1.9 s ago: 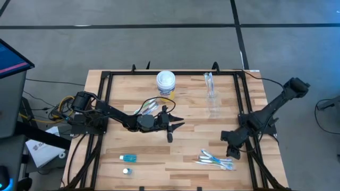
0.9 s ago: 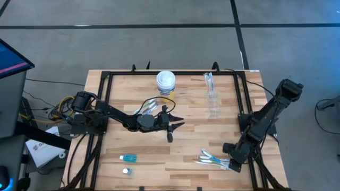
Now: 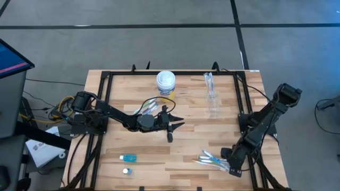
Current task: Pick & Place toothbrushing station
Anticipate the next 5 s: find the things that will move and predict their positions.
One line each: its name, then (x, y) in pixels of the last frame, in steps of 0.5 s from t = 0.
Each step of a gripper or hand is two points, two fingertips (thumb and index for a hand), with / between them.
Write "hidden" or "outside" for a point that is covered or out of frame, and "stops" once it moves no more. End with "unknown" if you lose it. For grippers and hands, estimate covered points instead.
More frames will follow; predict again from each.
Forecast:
blue toothbrush: (217, 160) (218, 156) (212, 148) (200, 143) (193, 141) (189, 141) (187, 141) (187, 141) (186, 142) (186, 141) (185, 133)
robot's left gripper: (184, 119)/(184, 122) (184, 119)/(184, 122) (184, 121)/(185, 124) (185, 128)/(185, 131) (184, 134)/(184, 138) (184, 128)/(183, 135) (184, 125)/(183, 132) (185, 124)/(184, 131) (185, 126)/(185, 131) (185, 129)/(185, 129) (183, 125)/(182, 125)
robot's right gripper: (233, 169)/(233, 169) (232, 166)/(232, 166) (222, 161)/(222, 161) (210, 156)/(210, 156) (200, 154)/(200, 154) (196, 156)/(196, 156) (193, 155)/(193, 155) (192, 155)/(192, 155) (192, 155)/(192, 155) (192, 155)/(192, 155) (195, 144)/(195, 143)

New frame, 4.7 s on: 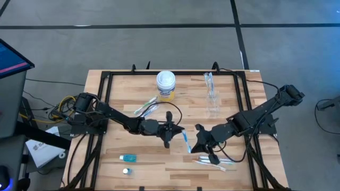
blue toothbrush: (186, 140) (185, 128) (186, 127) (186, 128) (185, 128) (184, 127) (185, 125) (185, 124) (186, 124) (187, 123) (191, 118)
robot's left gripper: (184, 128)/(184, 128) (181, 122)/(181, 123) (182, 125)/(182, 126) (183, 127)/(183, 128) (183, 127)/(183, 128) (183, 127)/(183, 127) (183, 125)/(183, 126) (184, 124)/(184, 125) (184, 124)/(184, 125) (184, 124)/(184, 125) (183, 119)/(184, 124)
robot's right gripper: (192, 153)/(192, 153) (198, 144)/(197, 142) (196, 137)/(196, 131) (191, 132)/(192, 125) (188, 129)/(189, 123) (186, 131)/(186, 124) (185, 128)/(185, 122) (180, 127)/(180, 122) (182, 128)/(182, 123) (182, 126)/(182, 125) (183, 123)/(183, 123)

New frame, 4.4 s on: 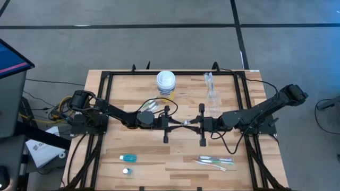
blue toothbrush: (186, 124) (190, 119) (194, 115) (207, 100) (212, 92) stops
robot's right gripper: (182, 126)/(182, 125) (182, 124)/(182, 124) (191, 115)/(191, 115) (205, 99)/(205, 99) (211, 89)/(211, 88) (212, 84)/(212, 84) (212, 83)/(212, 83) (213, 85)/(213, 85) stops

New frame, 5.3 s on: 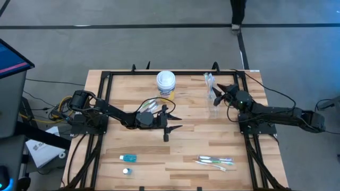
human hand: outside (265, 4)/(261, 5) (259, 29)/(255, 31) (287, 88)/(282, 89) (302, 136)/(298, 138) (288, 139)/(285, 141) outside outside outside outside outside
robot's right gripper: (212, 87)/(217, 84) (211, 88)/(216, 85) (207, 95)/(211, 91) (204, 108)/(205, 103) (205, 126)/(204, 121) (212, 143)/(210, 138) (220, 154)/(219, 151) (223, 159)/(222, 156) (224, 163)/(223, 161) (225, 163)/(224, 161) (226, 163)/(226, 163)

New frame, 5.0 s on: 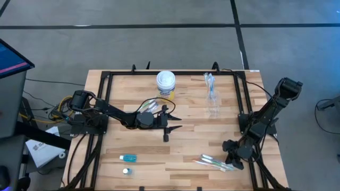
purple toothbrush: (217, 161) (218, 161) (215, 159) (209, 156) (207, 153) (207, 152) (207, 152) (207, 152) (206, 151) (201, 142) (195, 139)
robot's left gripper: (181, 120)/(182, 125) (181, 120)/(182, 125) (181, 120)/(182, 125) (182, 128)/(181, 134) (181, 135)/(180, 140) (181, 135)/(180, 140) (181, 135)/(180, 140) (181, 135)/(180, 140) (181, 135)/(180, 140) (181, 133)/(180, 138) (181, 132)/(181, 135)
robot's right gripper: (226, 163)/(226, 163) (227, 163)/(227, 163) (224, 161)/(224, 161) (217, 157)/(217, 157) (213, 152)/(213, 152) (216, 154)/(215, 151) (216, 156)/(215, 149) (216, 153)/(216, 151) (215, 150)/(215, 150) (209, 139)/(209, 139) (205, 132)/(205, 132)

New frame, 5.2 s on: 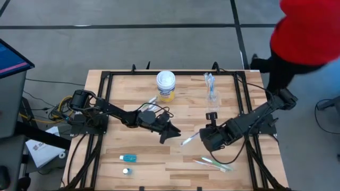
purple toothbrush: (193, 136) (192, 135) (192, 134) (193, 133) (194, 132) (194, 132) (194, 126) (195, 121) stops
robot's left gripper: (180, 132)/(180, 135) (179, 131)/(180, 134) (185, 135)/(186, 137) (184, 137)/(185, 139) (189, 142)/(190, 144) (187, 142)/(188, 144) (188, 141)/(188, 141) (189, 131)/(189, 131) (191, 129)/(191, 129) stops
robot's right gripper: (204, 129)/(204, 129) (203, 126)/(203, 126) (202, 125)/(202, 125) (202, 125)/(202, 125) (202, 124)/(202, 124) (202, 125)/(202, 125) (198, 127)/(198, 127) (201, 127)/(202, 123) (203, 122)/(204, 118) (199, 119)/(200, 114) (197, 117)/(198, 112)

